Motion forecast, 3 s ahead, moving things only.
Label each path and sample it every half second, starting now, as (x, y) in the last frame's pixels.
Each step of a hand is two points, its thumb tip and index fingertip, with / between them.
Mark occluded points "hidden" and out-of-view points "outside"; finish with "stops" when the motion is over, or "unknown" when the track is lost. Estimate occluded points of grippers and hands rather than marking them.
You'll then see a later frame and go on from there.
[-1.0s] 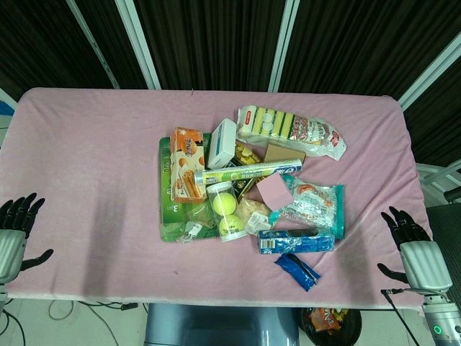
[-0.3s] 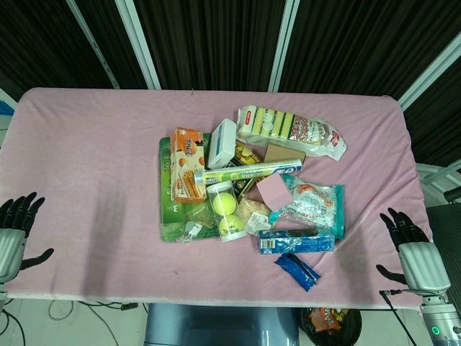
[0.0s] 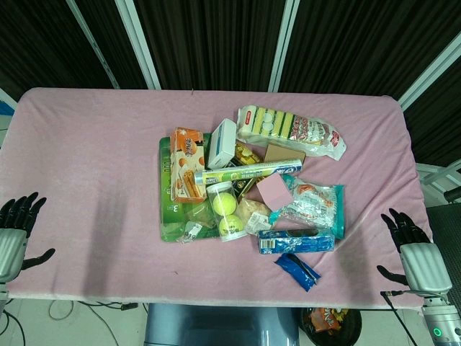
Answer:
blue toothpaste box: (296, 241) (296, 241) (296, 241) (296, 241) (302, 241) (325, 241) (347, 241)
right robot hand: (377, 266)/(381, 215) (342, 273)/(339, 221) (295, 271)/(286, 223) (284, 260)/(275, 223) (288, 253)/(280, 227) (309, 254)/(302, 226) (330, 255)/(323, 225)

